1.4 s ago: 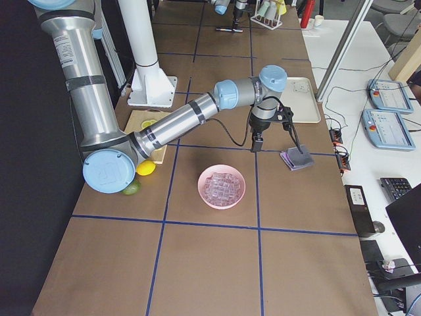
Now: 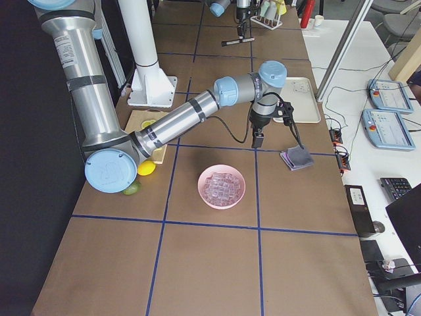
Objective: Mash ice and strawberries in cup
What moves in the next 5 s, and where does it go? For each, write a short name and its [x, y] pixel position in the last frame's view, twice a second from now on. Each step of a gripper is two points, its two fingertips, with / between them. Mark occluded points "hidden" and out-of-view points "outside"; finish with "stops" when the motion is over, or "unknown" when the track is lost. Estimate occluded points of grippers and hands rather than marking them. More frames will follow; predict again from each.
metal muddler with black tip: [237, 41] [235, 49] [232, 56] [230, 63] [229, 70] [228, 77] [229, 72] [229, 66] [235, 57] [243, 46] [246, 37]
robot's left gripper: [241, 43]/[240, 43] [244, 49]/[241, 49] [241, 53]/[238, 54] [233, 59]/[230, 61] [232, 67]/[228, 70] [231, 72]/[228, 74] [230, 72]/[227, 74] [230, 64]/[227, 66] [241, 48]/[238, 51] [254, 44]/[252, 46] [249, 35]/[248, 37]
robot's right gripper: [253, 129]/[254, 147] [253, 128]/[254, 147] [253, 128]/[254, 147] [254, 128]/[255, 146] [253, 128]/[254, 147] [253, 129]/[254, 147] [253, 129]/[254, 147] [253, 129]/[254, 148] [252, 131]/[253, 149] [249, 139]/[251, 159] [243, 156]/[244, 177]

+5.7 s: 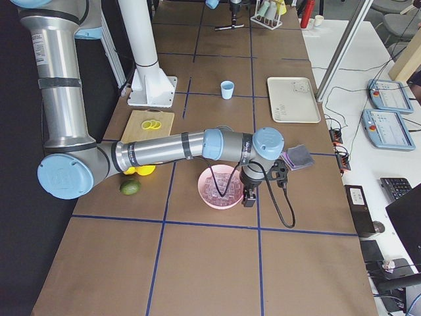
robot's left gripper: [231, 28]/[231, 30] [226, 29]/[226, 31] [226, 30]/[226, 32] [226, 31]/[226, 33] [229, 25]/[228, 32] [235, 10]/[234, 16] outside/[233, 5] outside/[228, 2] outside/[230, 2] outside/[232, 2] outside/[233, 0]
robot's right gripper: [243, 179]/[244, 202] [245, 182]/[247, 205] [245, 182]/[247, 205] [245, 182]/[247, 205] [245, 182]/[247, 205] [245, 188]/[247, 211] [246, 195]/[248, 218] [245, 195]/[247, 218] [242, 196]/[244, 219] [220, 212]/[221, 236] [234, 204]/[236, 228]

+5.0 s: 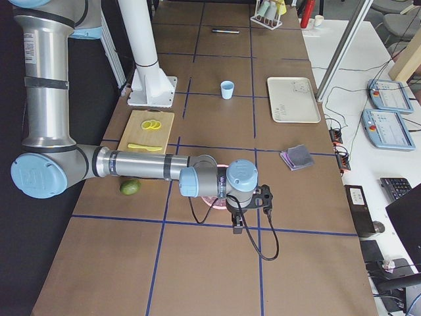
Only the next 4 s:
robot's right gripper: [235, 204]/[236, 228] [239, 202]/[241, 226] [233, 194]/[236, 217] [225, 197]/[228, 220] stops

